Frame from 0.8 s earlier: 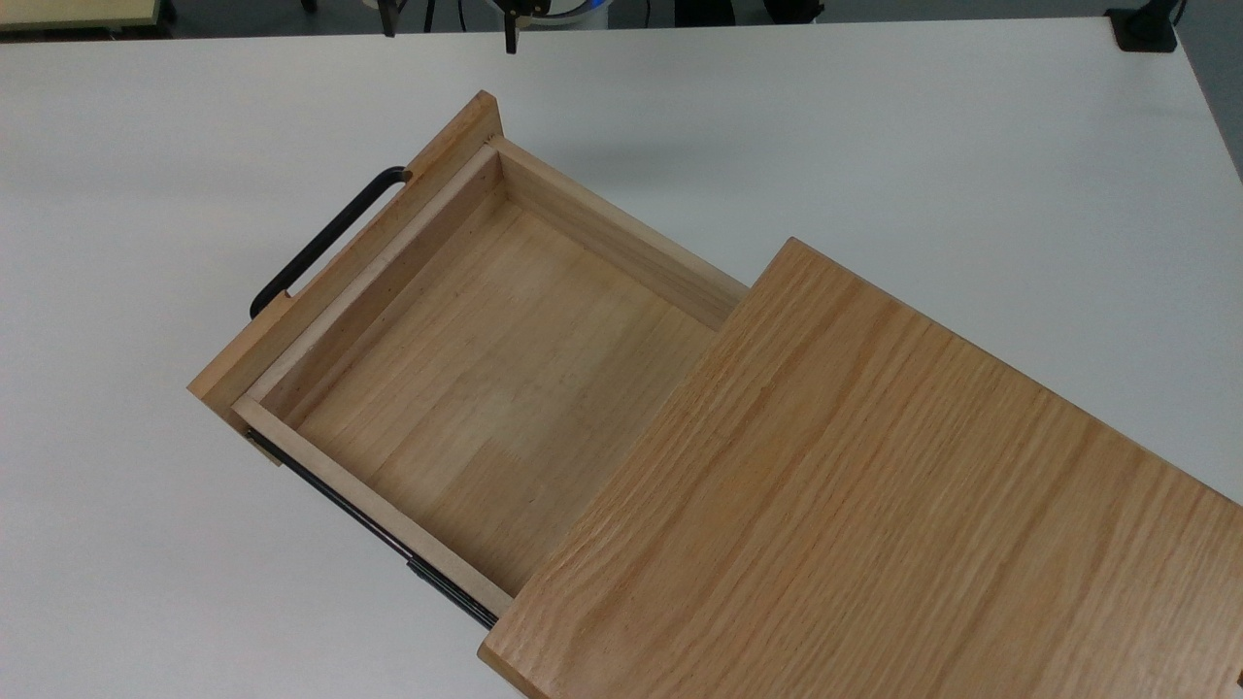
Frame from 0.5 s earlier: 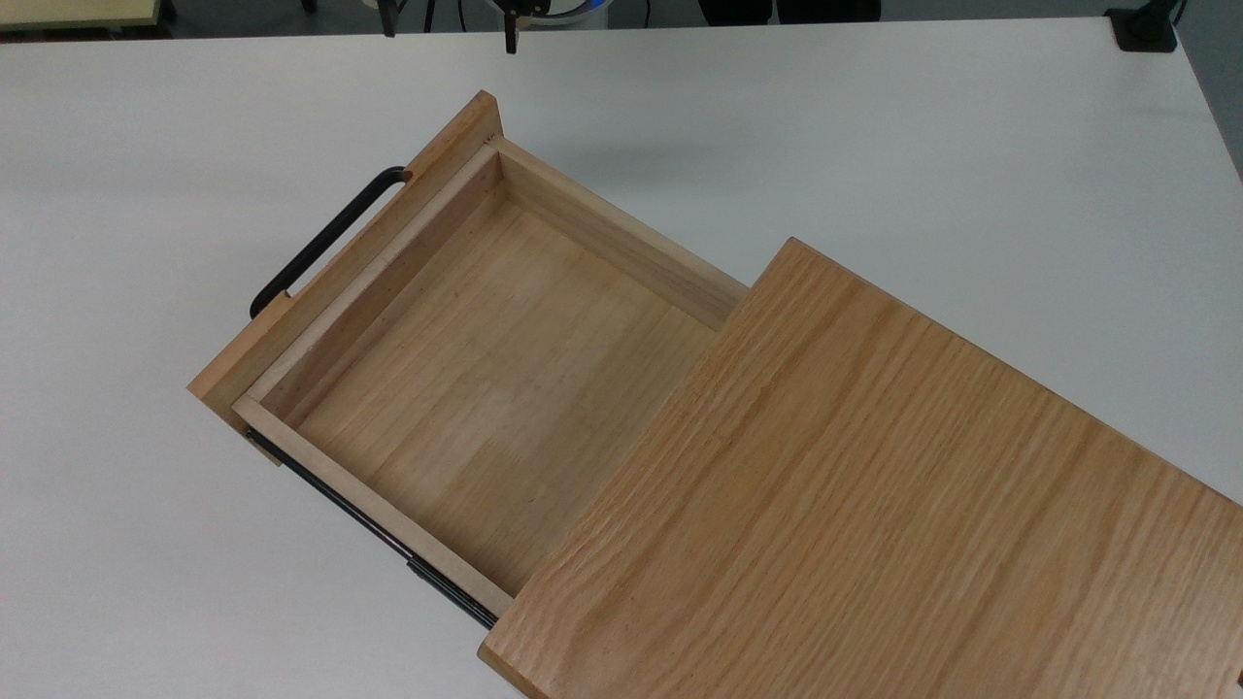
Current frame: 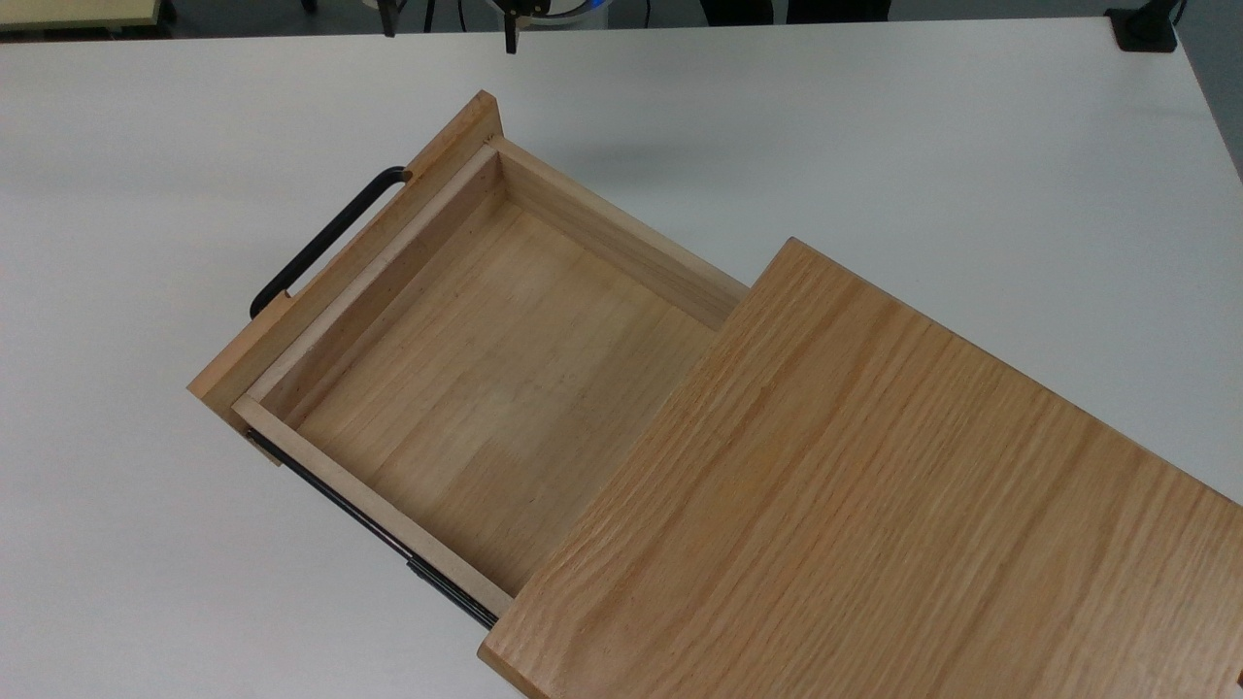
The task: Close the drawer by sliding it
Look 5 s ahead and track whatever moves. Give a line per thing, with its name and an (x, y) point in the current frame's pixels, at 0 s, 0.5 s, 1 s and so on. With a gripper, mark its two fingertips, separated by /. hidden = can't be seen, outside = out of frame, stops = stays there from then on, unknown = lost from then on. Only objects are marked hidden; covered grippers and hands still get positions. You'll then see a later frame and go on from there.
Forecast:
wooden drawer with black handle: (493, 371) (493, 371) (493, 371) (493, 371) (493, 371) (493, 371) (493, 371) (493, 371) (499, 375) (540, 404) (641, 471)
gripper: (400, 33)/(510, 47) (400, 33)/(510, 47) (399, 32)/(509, 47) (398, 32)/(508, 47) (398, 32)/(508, 47) (335, 40)/(447, 31) (219, 109)/(333, 107) (247, 200)/(287, 199) (299, 263)/(300, 263) (343, 293)/(344, 293) (436, 353)/(437, 354)

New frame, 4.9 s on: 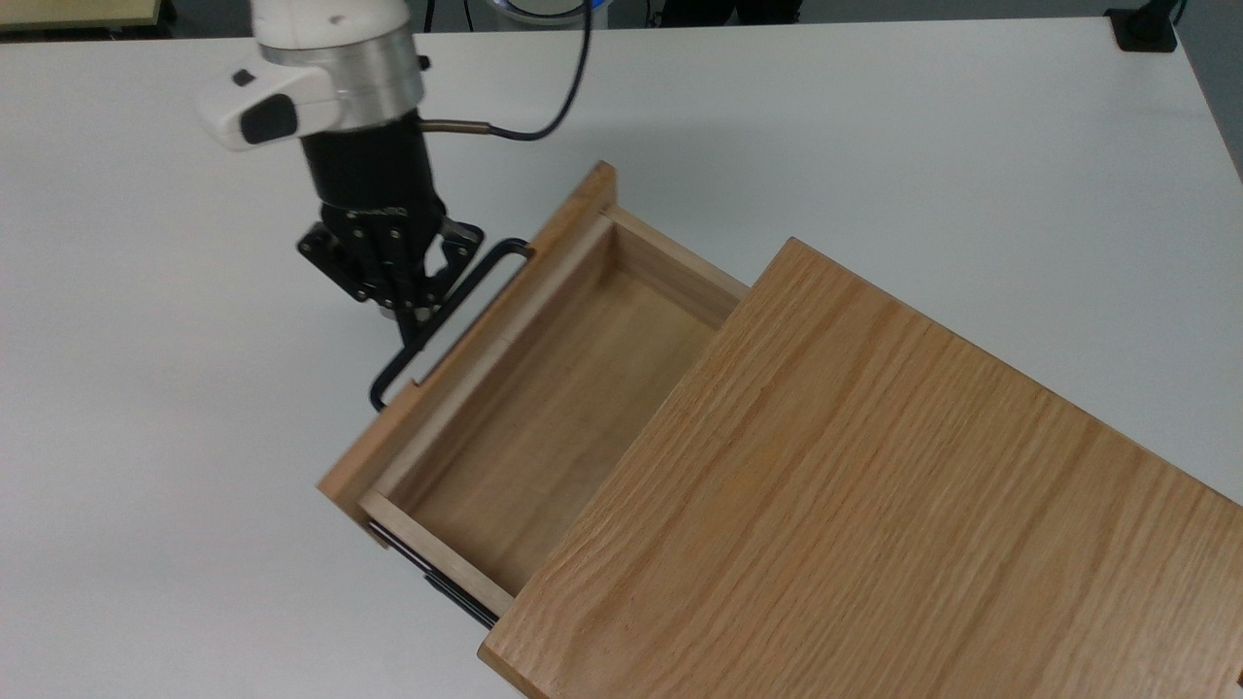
wooden drawer with black handle: (620, 456) (713, 520) (774, 563) (789, 573) stops
gripper: (411, 343)/(412, 343) (507, 375)/(507, 375) (587, 414)/(588, 414) (592, 420)/(593, 420) (592, 421)/(593, 421) (592, 426)/(593, 426) (579, 420)/(580, 420) (528, 262)/(529, 262) (504, 73)/(504, 73) (496, 57)/(497, 57) (442, 71)/(463, 71)

